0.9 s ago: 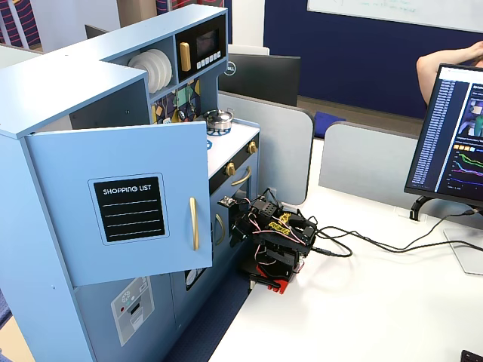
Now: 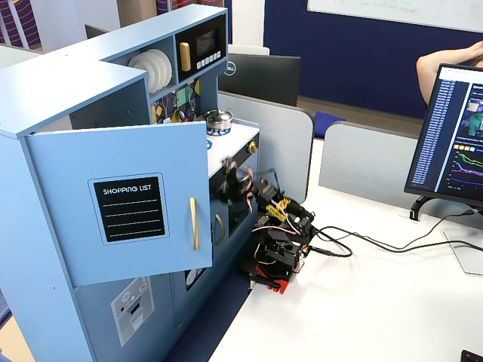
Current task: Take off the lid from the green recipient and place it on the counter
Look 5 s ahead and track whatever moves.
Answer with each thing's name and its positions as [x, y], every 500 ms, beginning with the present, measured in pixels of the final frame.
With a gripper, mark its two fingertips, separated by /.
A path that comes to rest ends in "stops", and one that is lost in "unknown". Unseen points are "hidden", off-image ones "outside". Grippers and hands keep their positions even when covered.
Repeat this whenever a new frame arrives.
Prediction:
green lid: hidden hidden hidden hidden hidden [203, 115] [203, 130] [207, 146] stops
black robot gripper: [209, 199]/[211, 198] [193, 159]/[197, 154] [190, 154]/[194, 150] [188, 152]/[191, 149] [186, 149]/[189, 147] [203, 129]/[207, 127] [211, 137]/[216, 134] [212, 149]/[217, 147] [216, 179]/[220, 178] [219, 210]/[223, 210] [223, 238]/[226, 238]

